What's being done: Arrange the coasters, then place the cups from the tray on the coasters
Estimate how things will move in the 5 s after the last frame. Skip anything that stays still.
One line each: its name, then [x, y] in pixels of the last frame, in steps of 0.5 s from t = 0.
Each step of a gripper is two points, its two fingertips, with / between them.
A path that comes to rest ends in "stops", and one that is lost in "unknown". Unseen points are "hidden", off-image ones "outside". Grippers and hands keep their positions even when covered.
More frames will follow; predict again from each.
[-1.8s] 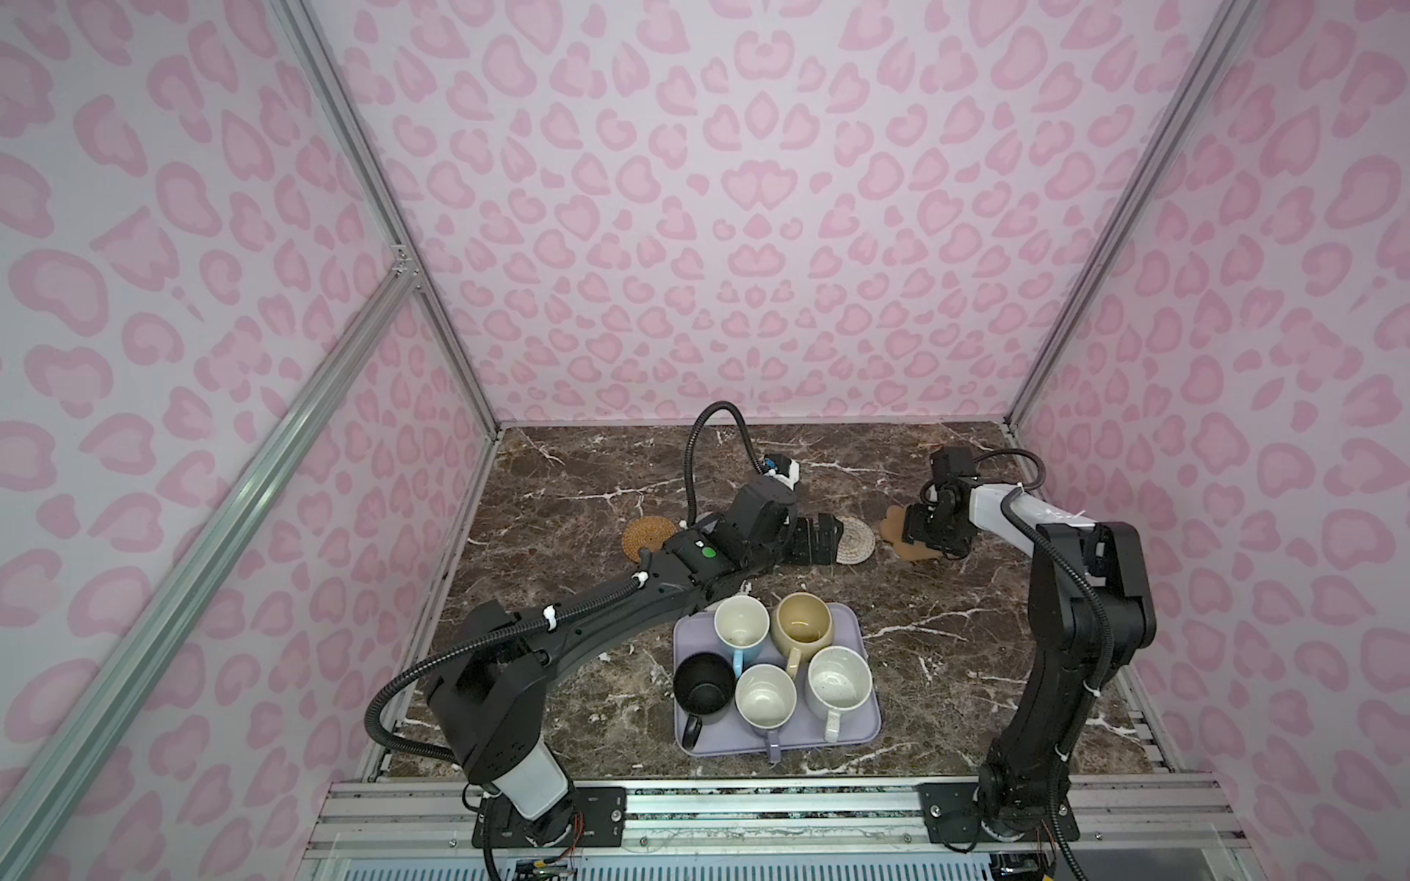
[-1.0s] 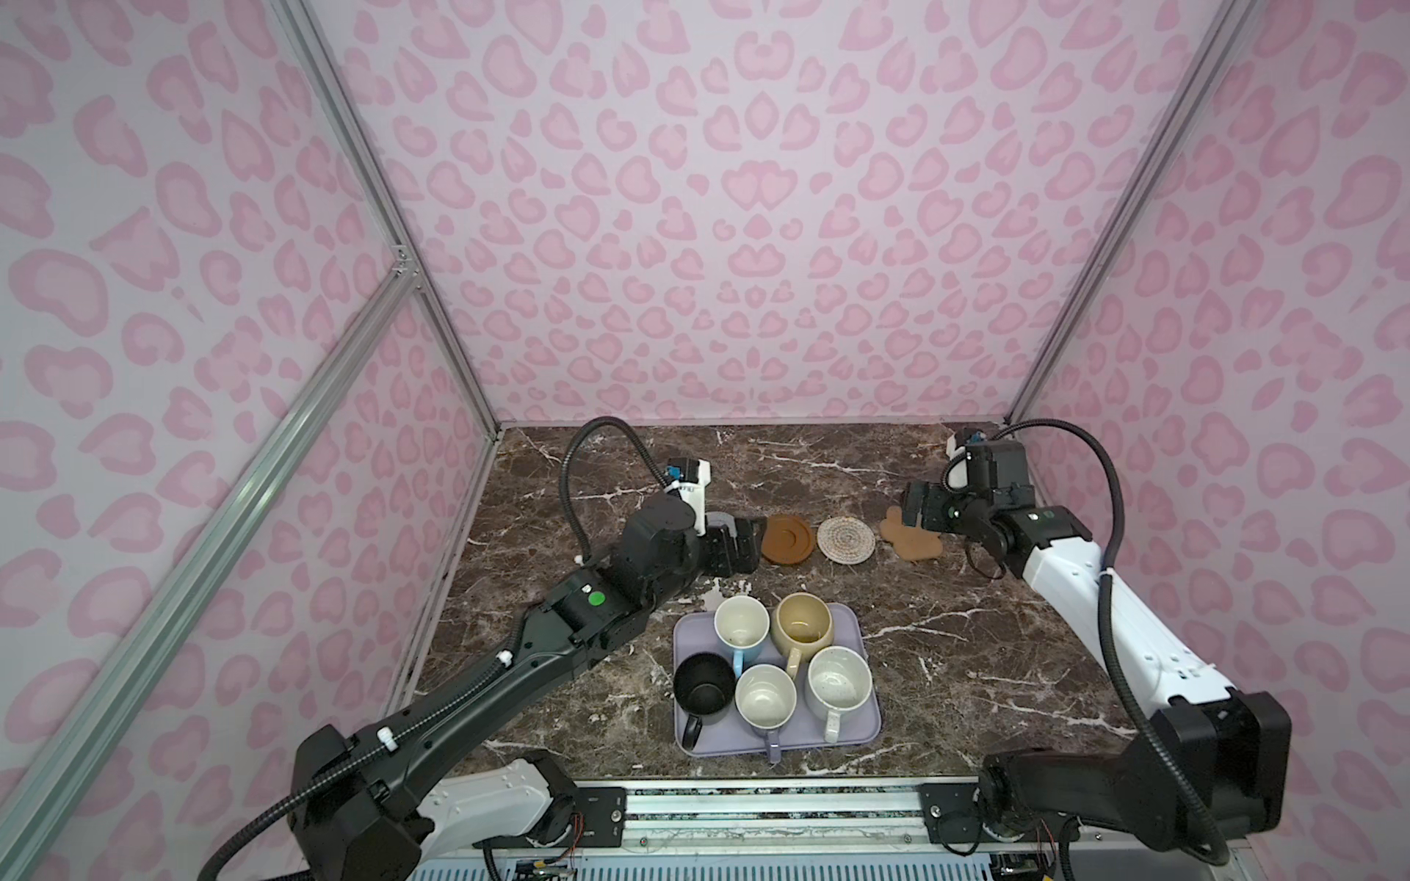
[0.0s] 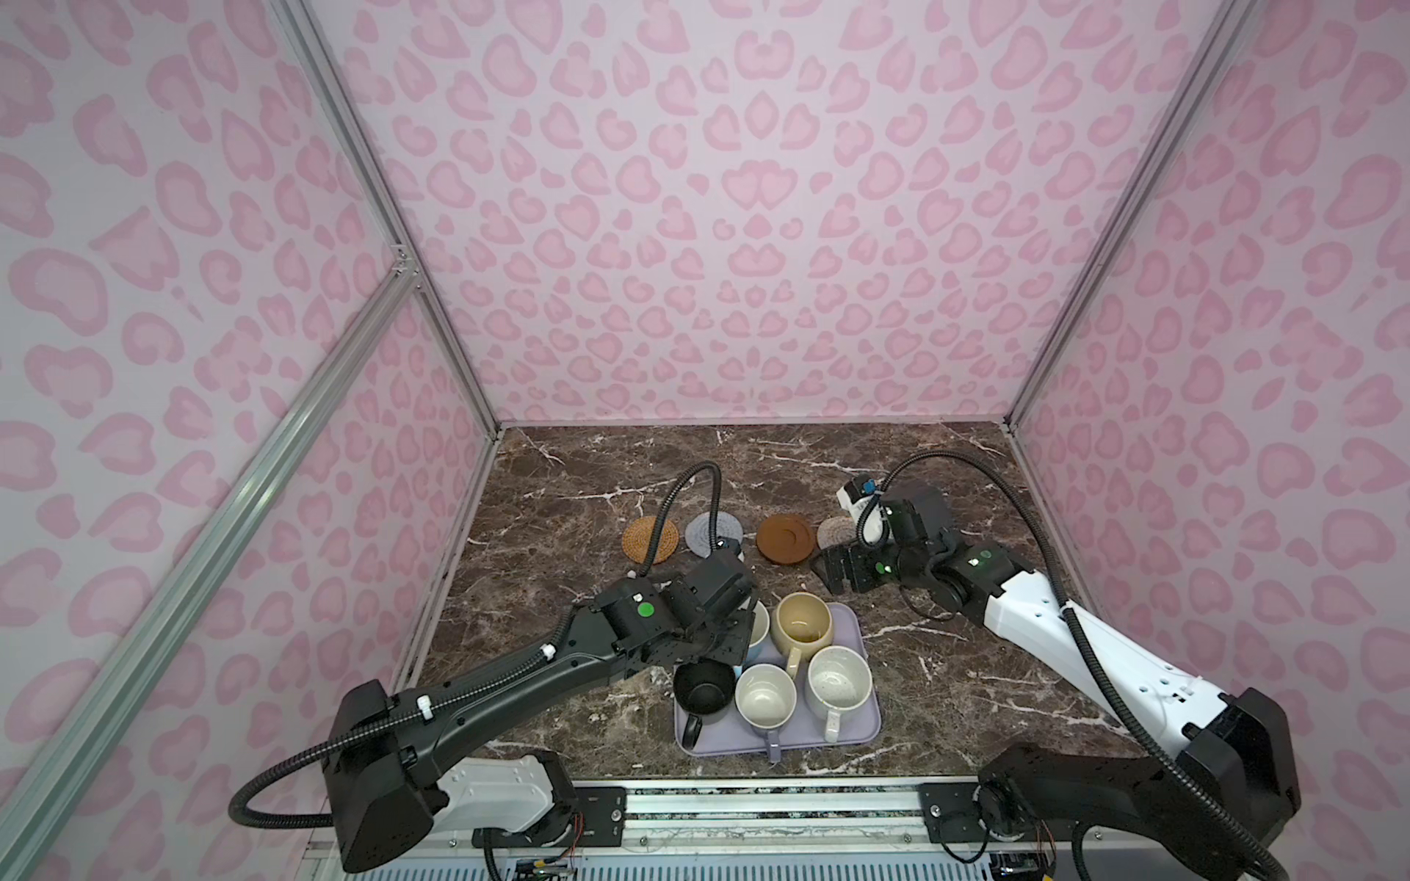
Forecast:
robot's left gripper: [713, 622]/[749, 633] [728, 638]/[756, 647] [726, 649]/[751, 656] [727, 651]/[749, 658] [732, 652]/[748, 656] [736, 648]/[743, 650] [720, 636]/[728, 637] [670, 585]/[678, 585] [634, 540]/[641, 539] stops
robot's right gripper: [811, 564]/[859, 547] [816, 566]/[866, 551] [813, 564]/[862, 550] [809, 563]/[856, 548] [806, 567]/[853, 552] [804, 567]/[851, 552] [790, 569]/[834, 550] [737, 555]/[783, 534] [699, 518]/[744, 501] [684, 513]/[729, 496] [704, 515]/[750, 500]

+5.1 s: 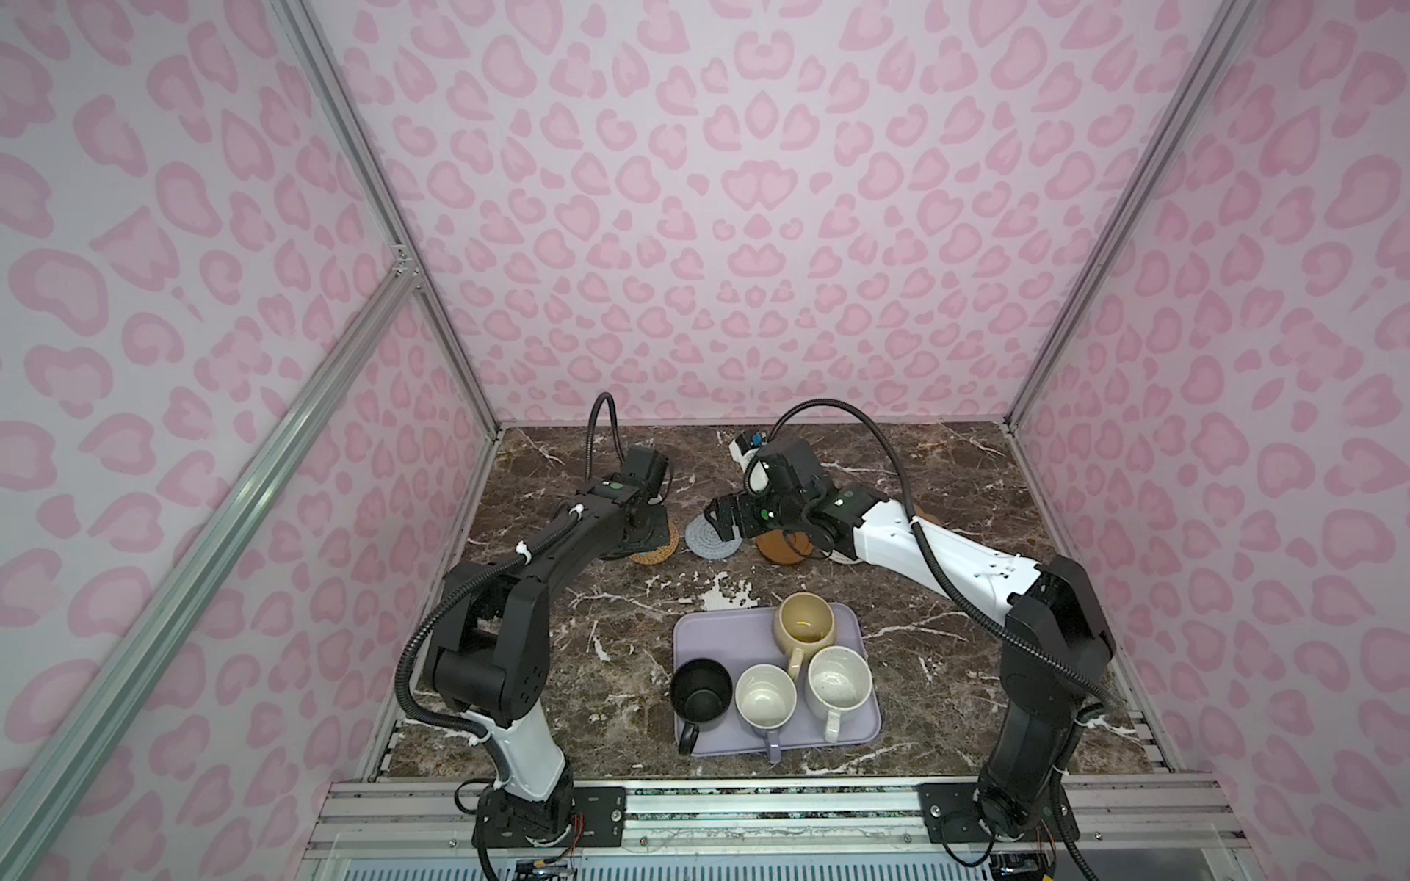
robot's left gripper: [639, 539]/[646, 538] [643, 538]/[650, 537] [626, 536]/[671, 529] [624, 520]/[670, 507] [629, 521]/[676, 508] [660, 536]/[708, 531] [697, 576]/[748, 574] stops
robot's right gripper: [704, 514]/[751, 499] [704, 519]/[751, 502] [706, 520]/[754, 503] [758, 543]/[811, 521] [806, 560]/[861, 538] [807, 620]/[861, 603] [787, 646]/[841, 627] [788, 645]/[839, 628] [784, 639]/[828, 620] [793, 639]/[822, 625] [794, 640]/[814, 632]

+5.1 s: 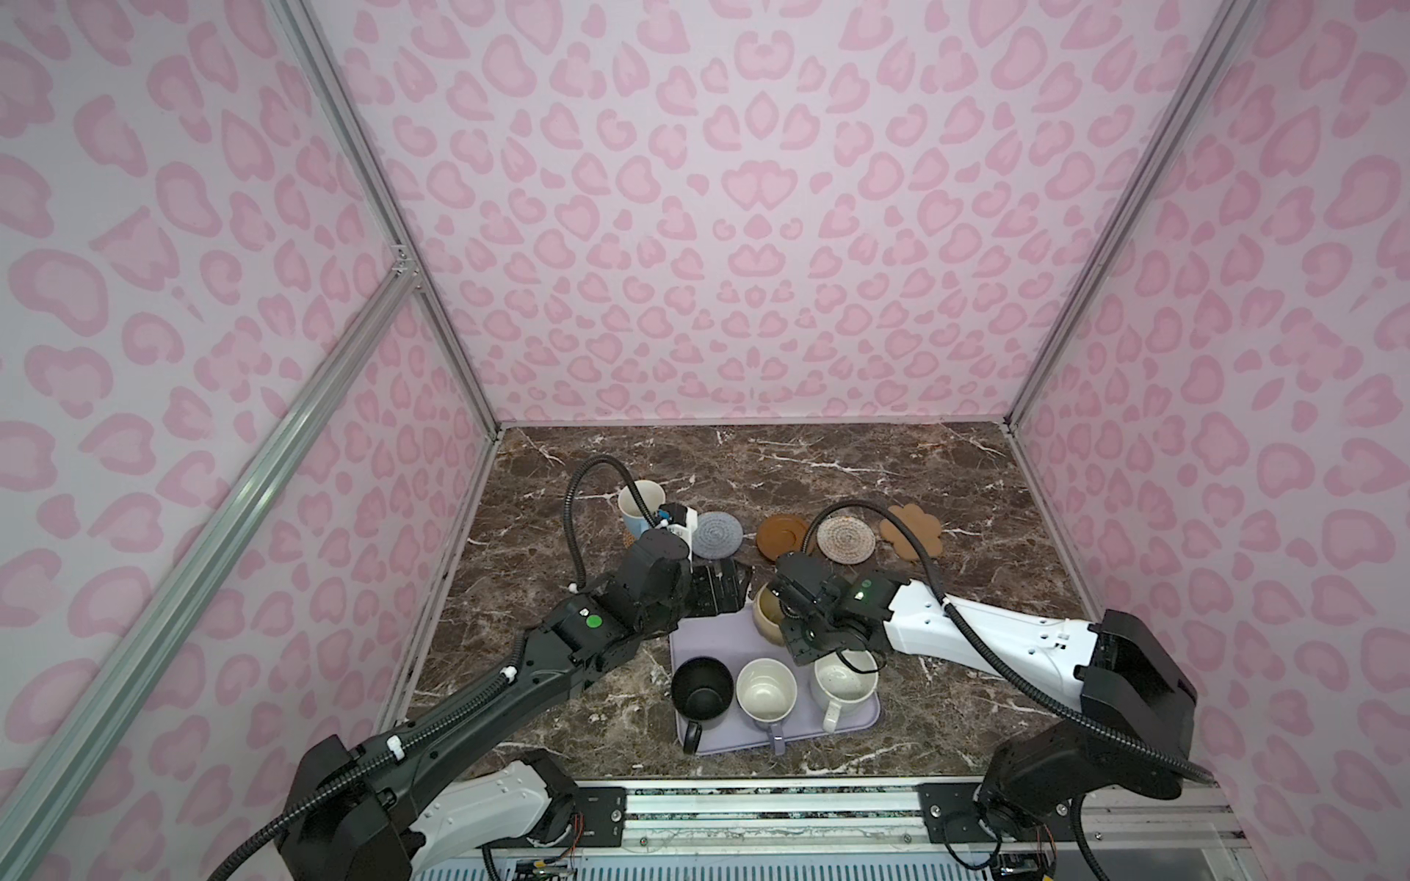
tan mug: [782, 614] [778, 614] [776, 609] [764, 587] [745, 551] [729, 522] hidden hidden hidden hidden hidden
robot's left gripper: [701, 576]/[751, 572] [698, 574]/[749, 569] [694, 571]/[745, 566] [681, 572]/[732, 562] [653, 548]/[704, 532] [635, 537]/[683, 516] [636, 543]/[682, 521] stops
robot's right gripper: [792, 640]/[810, 633] [789, 641]/[805, 635] [791, 642]/[796, 640] [782, 628]/[790, 625] [755, 579]/[763, 577] [731, 538]/[739, 537] [713, 527]/[720, 526] [716, 531]/[723, 531] stops

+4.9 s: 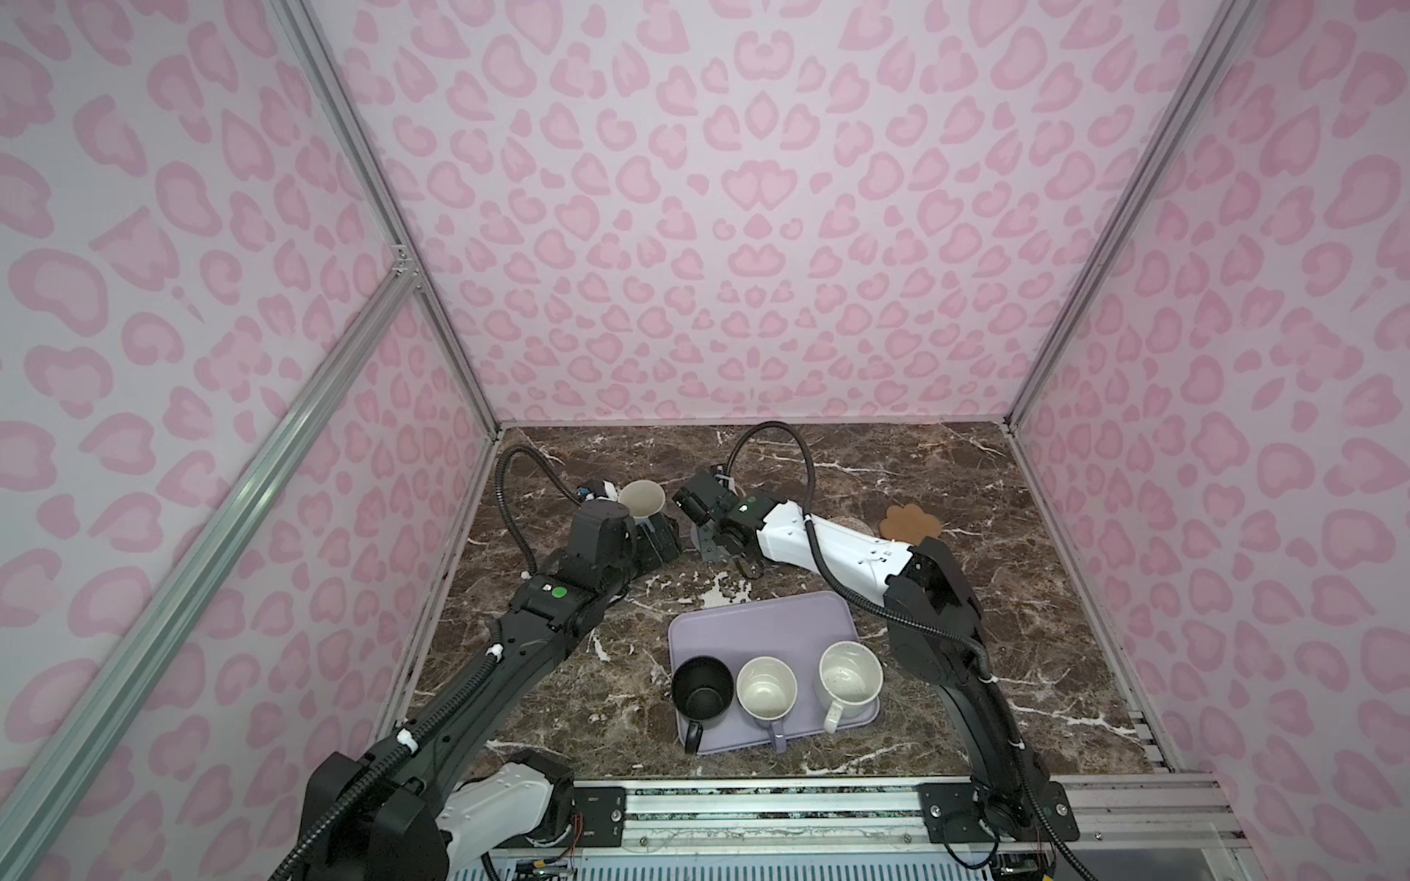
black mug: [703, 694] [703, 694] [703, 694] [703, 694] [703, 694] [703, 694] [703, 694] [703, 687] [703, 672] [705, 664] [703, 639]
robot's left gripper: [629, 546]/[676, 524] [629, 548]/[676, 526] [629, 549]/[675, 525] [629, 548]/[675, 525] [651, 599]/[704, 591] [660, 677]/[718, 692] [667, 701]/[725, 728] [671, 705]/[714, 725] [681, 701]/[701, 709] [690, 696]/[699, 700] [686, 677]/[696, 680]
robot's right gripper: [723, 536]/[730, 535] [721, 542]/[728, 540] [709, 547]/[731, 544] [714, 549]/[768, 541] [751, 574]/[804, 560] [760, 584]/[806, 567] stops

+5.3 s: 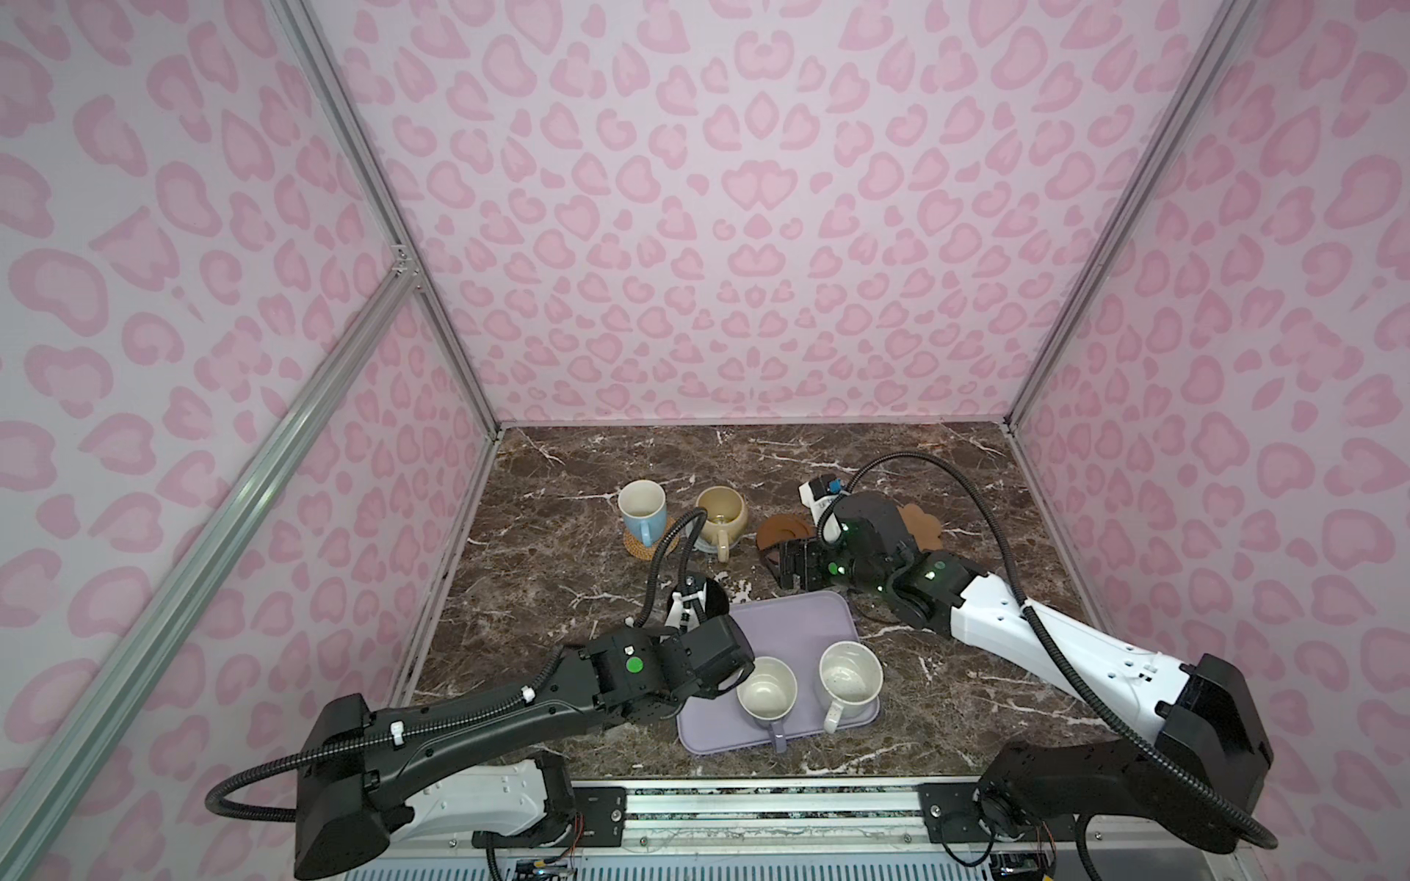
black mug: [703, 612] [754, 551] hidden hidden hidden hidden hidden hidden hidden [789, 518] [789, 518]
robot's left gripper: [689, 647]/[699, 649] [746, 583]/[756, 585] [783, 550]/[793, 552] [794, 529]/[803, 530] [788, 535]/[797, 535] [787, 540]/[795, 540] [779, 547]/[794, 547] [783, 547]/[799, 547] [777, 541]/[809, 539] [752, 536]/[794, 532] [700, 560]/[744, 555]
robot's right gripper: [761, 555]/[805, 547] [789, 518]/[830, 520] [845, 508]/[886, 520] [853, 511]/[891, 524] [857, 515]/[894, 530] [853, 519]/[890, 535] [850, 520]/[886, 537] [850, 521]/[886, 538] [849, 520]/[887, 537] [822, 518]/[864, 525] [770, 592]/[818, 575]

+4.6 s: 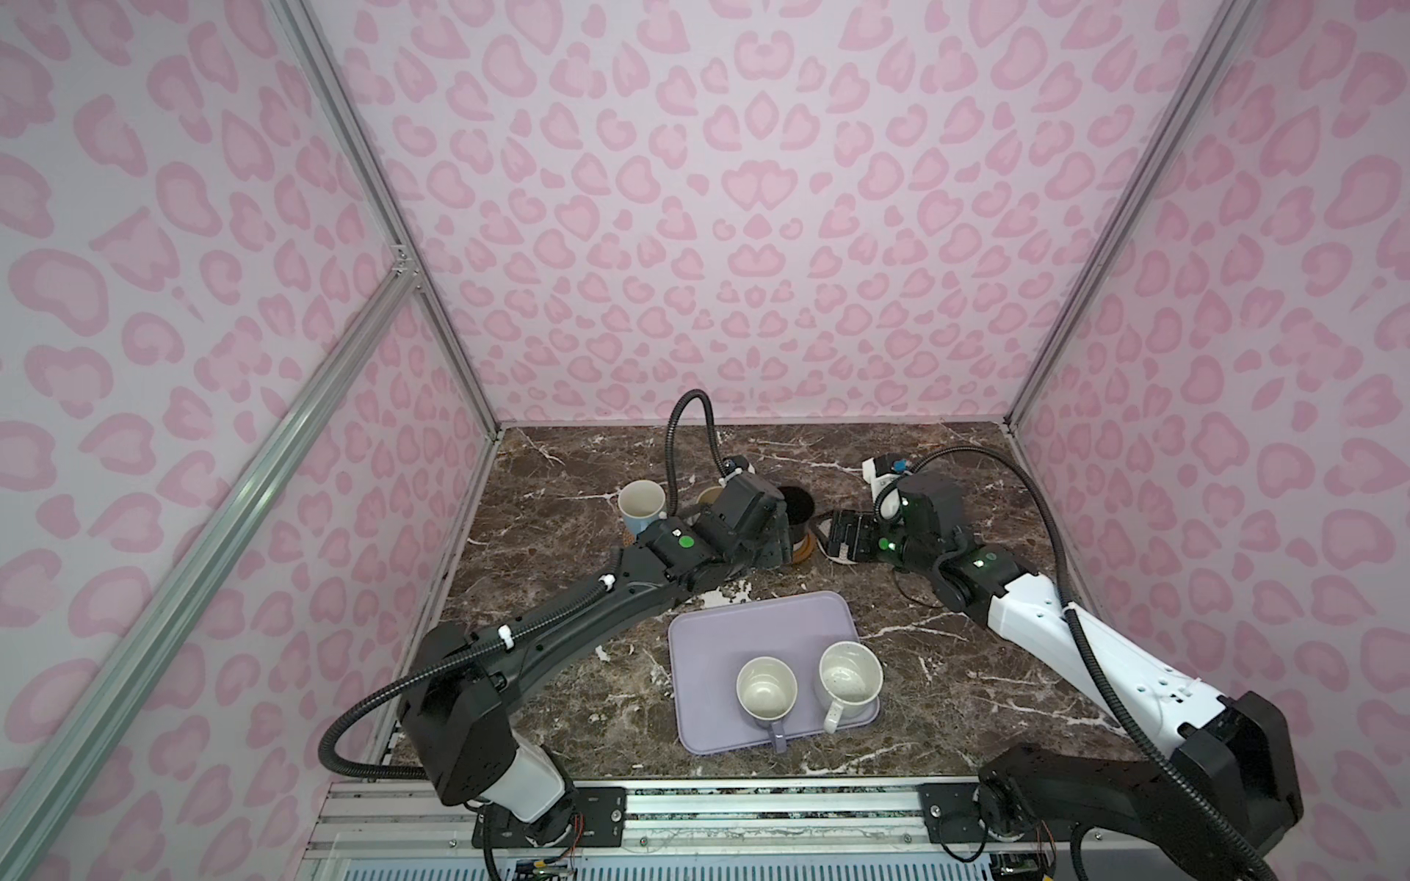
white mug with lavender handle: [767, 694] [767, 694] [767, 694] [776, 696] [771, 692] [770, 690] [764, 684] [751, 670] [743, 664] [739, 651] [754, 614]
robot's left gripper: [745, 536]/[788, 532] [688, 562]/[732, 556] [674, 589]/[717, 583] [681, 591]/[722, 583] [682, 589]/[723, 581] [683, 593]/[723, 585] [683, 599]/[722, 591] [680, 597]/[719, 591] [670, 596]/[709, 590] [666, 597]/[710, 587] [656, 594]/[705, 580]
robot's right gripper: [810, 522]/[854, 525] [765, 613]/[814, 590] [753, 690]/[795, 660] [760, 721]/[789, 701] [755, 716]/[784, 698] [766, 738]/[791, 719] [765, 724]/[789, 711] [757, 711]/[775, 700] [754, 703]/[763, 698] [752, 691]/[759, 687] [765, 653]/[771, 650]

